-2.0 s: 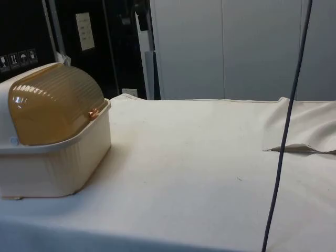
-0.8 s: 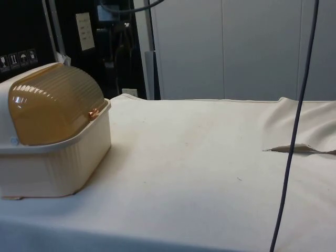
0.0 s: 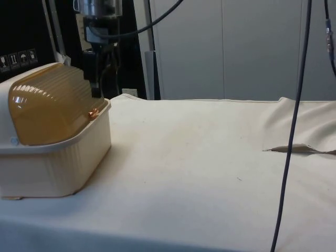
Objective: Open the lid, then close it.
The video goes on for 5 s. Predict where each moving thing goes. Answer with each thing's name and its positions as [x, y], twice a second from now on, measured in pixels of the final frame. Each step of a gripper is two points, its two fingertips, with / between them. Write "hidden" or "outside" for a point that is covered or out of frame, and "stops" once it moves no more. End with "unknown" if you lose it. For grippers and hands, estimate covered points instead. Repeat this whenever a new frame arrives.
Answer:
translucent amber lid: [55, 104] [55, 104] [55, 104] [55, 104] [55, 104] [55, 104] [54, 104] [50, 102] [45, 100] [42, 99] [38, 98]
black two-finger gripper: [97, 97]/[109, 90] [99, 106]/[111, 98] [101, 114]/[111, 106] [103, 115]/[108, 111] [103, 116]/[106, 113] [101, 117]/[103, 115] [99, 117]/[101, 115] [94, 110]/[97, 108] [87, 98]/[89, 96] [77, 89]/[79, 87] [64, 82]/[67, 80]

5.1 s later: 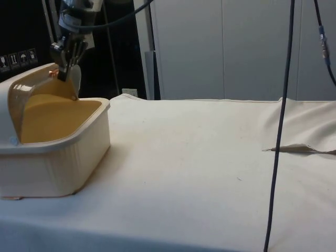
translucent amber lid: [37, 98] [33, 99] stops
black two-finger gripper: [61, 80]/[65, 78] [50, 79]/[54, 77] [43, 75]/[46, 73] [39, 65]/[43, 63] [39, 45]/[42, 44] [36, 24]/[39, 23] [40, 19]/[43, 19] [48, 28]/[51, 27] [47, 30]/[50, 29] [37, 25]/[40, 25] [24, 26]/[28, 26]

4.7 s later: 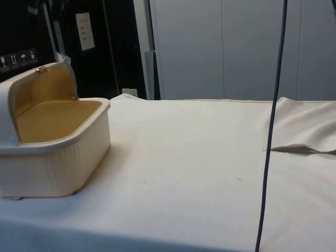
black two-finger gripper: [33, 23]/[36, 23] [19, 28]/[22, 27] [14, 35]/[17, 34] [18, 42]/[22, 41] [18, 48]/[22, 47] [20, 58]/[24, 57] [24, 63]/[27, 62] [26, 66]/[30, 64] [28, 68]/[32, 67] [31, 70]/[35, 69] [35, 72]/[39, 70]

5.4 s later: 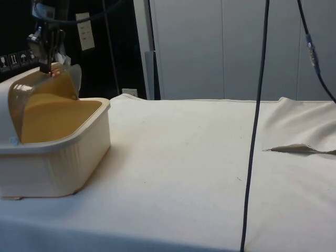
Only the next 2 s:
translucent amber lid: [38, 98] [46, 101] [53, 103] stops
black two-finger gripper: [45, 72]/[48, 71] [60, 79]/[63, 78] [75, 86]/[78, 84] [87, 90]/[91, 88] [97, 92]/[100, 90]

